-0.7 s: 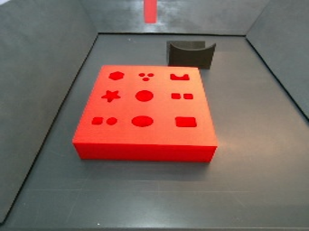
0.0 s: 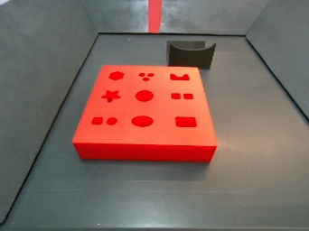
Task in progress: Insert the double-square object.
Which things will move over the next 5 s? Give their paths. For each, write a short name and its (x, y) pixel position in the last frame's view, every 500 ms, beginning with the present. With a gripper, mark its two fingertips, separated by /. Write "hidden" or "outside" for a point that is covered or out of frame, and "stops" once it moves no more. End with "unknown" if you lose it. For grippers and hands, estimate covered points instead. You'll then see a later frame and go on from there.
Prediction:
red double-square peg: (155, 10) (170, 19) (183, 28) (192, 31) (198, 36) (200, 52) (195, 59) (188, 64) (186, 70) (186, 75) (185, 83)
gripper: outside outside (194, 18)/(175, 14) (198, 23)/(184, 17) (206, 25)/(196, 17) (202, 49)/(198, 40) (196, 55)/(195, 45) (189, 62)/(187, 52) (188, 66)/(185, 56) (189, 72)/(186, 61) (187, 79)/(184, 68)

